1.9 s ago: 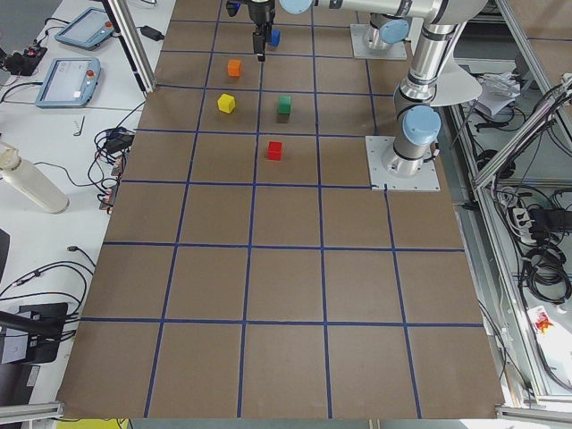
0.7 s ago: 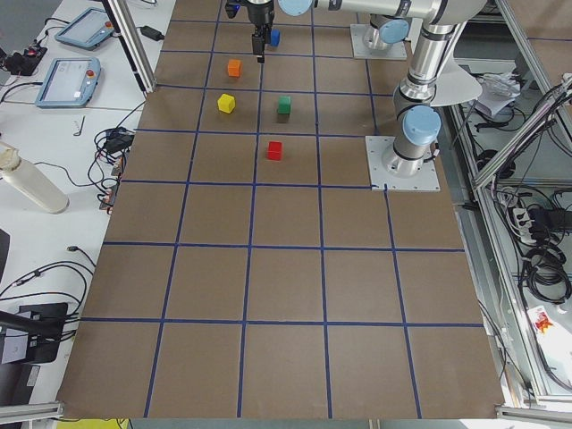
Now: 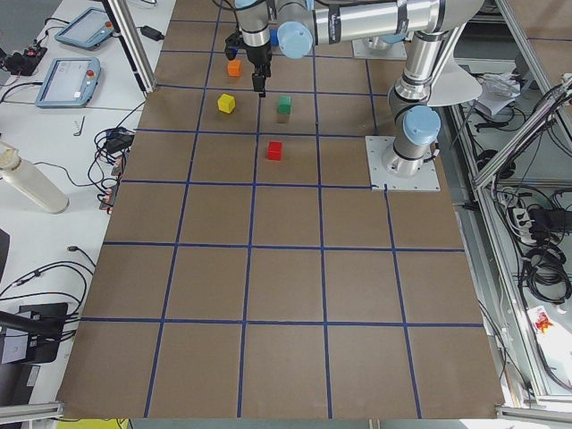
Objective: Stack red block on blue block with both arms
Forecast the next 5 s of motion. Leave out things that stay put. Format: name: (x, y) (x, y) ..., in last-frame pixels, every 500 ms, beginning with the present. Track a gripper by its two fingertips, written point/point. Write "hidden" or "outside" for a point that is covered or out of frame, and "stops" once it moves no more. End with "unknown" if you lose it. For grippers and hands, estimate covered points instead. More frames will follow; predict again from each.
red block: (274, 151) (274, 151) (274, 151) (274, 151) (274, 151) (271, 142) (261, 113) (258, 89) (263, 75) (269, 72) (272, 76)
robot's left gripper: (263, 96)/(268, 78) (271, 134)/(274, 115) (279, 149)/(282, 131) (279, 155)/(282, 137) (278, 157)/(281, 139) (276, 153)/(278, 142) (265, 130)/(268, 120) (261, 90)/(262, 80) (265, 73)/(267, 64) (272, 76)/(273, 68) (275, 80)/(276, 72)

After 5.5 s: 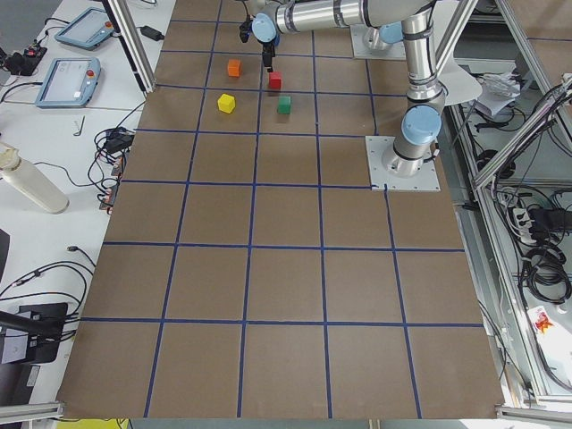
robot's left gripper: (270, 72)/(272, 58) (260, 70)/(263, 53) (268, 75)/(272, 55) (273, 83)/(275, 63) (273, 82)/(275, 63) (274, 84)/(276, 66) (267, 83)/(270, 65) stops
robot's right gripper: outside (276, 6)/outside (281, 45)/(279, 31) (280, 64)/(277, 51) (276, 74)/(274, 60) (276, 81)/(274, 67) (276, 84)/(274, 70) (277, 83)/(276, 75) (272, 60)/(271, 52) (269, 21)/(271, 13) (272, 20)/(276, 12)

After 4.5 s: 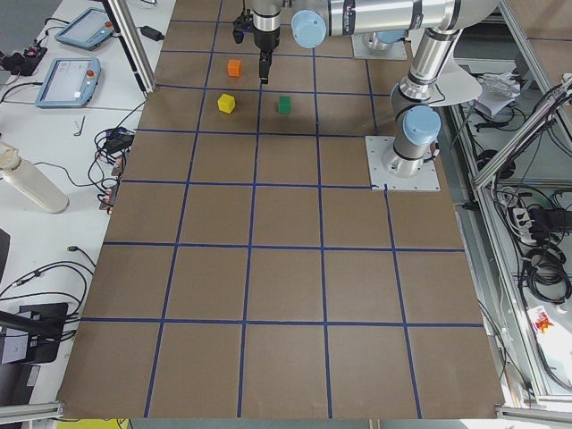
robot's right gripper: (269, 20)/(272, 12) (272, 20)/(276, 13) (271, 25)/(274, 19) (273, 28)/(275, 21) (274, 29)/(276, 22) (270, 30)/(273, 24) (270, 31)/(273, 24) (271, 32)/(274, 25) (271, 32)/(274, 26) (271, 32)/(275, 24) (270, 27)/(275, 15)

